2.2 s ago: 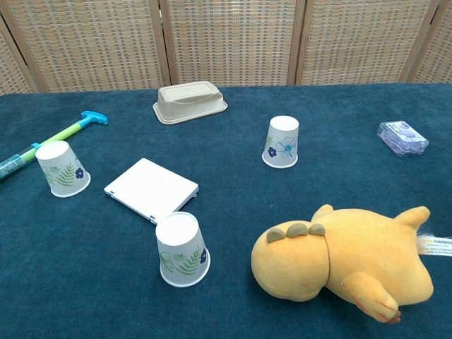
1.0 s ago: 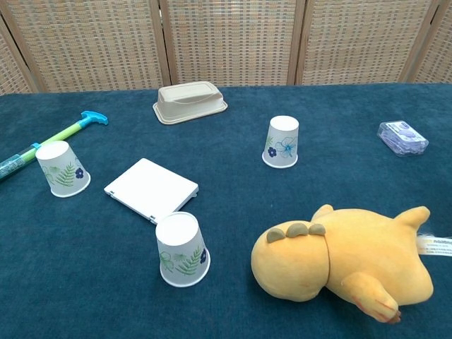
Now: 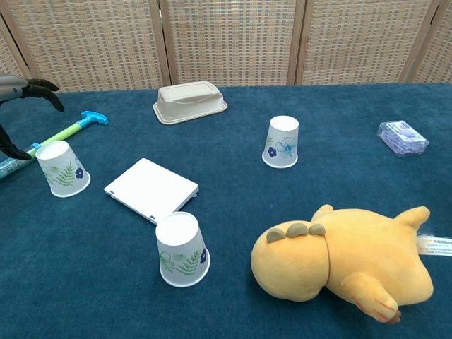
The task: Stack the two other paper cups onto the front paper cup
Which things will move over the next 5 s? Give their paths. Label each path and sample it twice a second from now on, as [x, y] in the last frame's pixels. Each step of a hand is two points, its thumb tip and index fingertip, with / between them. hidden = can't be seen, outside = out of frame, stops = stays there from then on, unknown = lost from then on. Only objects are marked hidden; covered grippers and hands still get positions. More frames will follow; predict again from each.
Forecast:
white floral paper cup: [64, 169] [64, 169] [64, 168] [68, 156] [112, 144] [150, 174] [158, 191] [171, 214] [180, 239] [182, 244] [182, 244]
left robot hand: [30, 157]/[63, 111] [39, 168]/[69, 128] [46, 171]/[68, 139] [53, 159]/[71, 131] [91, 149]/[119, 119] [126, 178]/[159, 144] [132, 195]/[170, 160] [141, 207]/[182, 169] [140, 205]/[191, 140] [32, 180]/[69, 96] outside

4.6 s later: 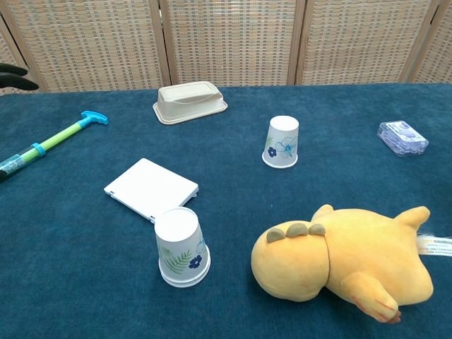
white floral paper cup: [281, 142] [281, 142] [281, 142] [281, 142] [281, 143] [280, 139] [275, 126] [261, 123] [251, 144] [234, 163] [208, 182]
left robot hand: [6, 174]/[38, 88] outside outside outside outside [0, 179]/[3, 104] [0, 178]/[4, 102] [0, 177]/[4, 101] [0, 179]/[7, 103] stops
right robot hand: outside [450, 172]/[421, 94] [368, 148]/[344, 93] [310, 140]/[289, 100] [295, 149]/[276, 114] [289, 147]/[274, 115] [281, 135]/[268, 102] [274, 135]/[254, 95] [268, 158]/[243, 114] [252, 177]/[225, 132] [226, 196]/[198, 149]

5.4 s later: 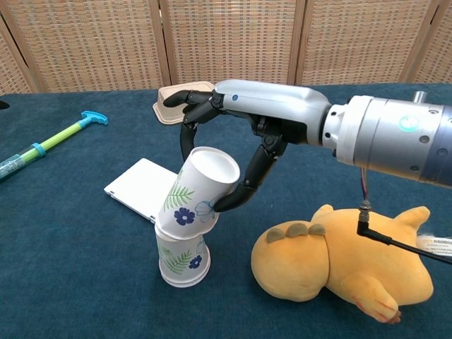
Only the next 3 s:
white floral paper cup: [196, 194] [190, 197] [184, 208] [180, 230] [180, 239] stops
right robot hand: [215, 208]/[187, 160] [207, 210]/[181, 165] [201, 218]/[172, 172] [200, 219]/[160, 169] [246, 193]/[203, 137] [333, 172]/[293, 105] [422, 177]/[389, 105]

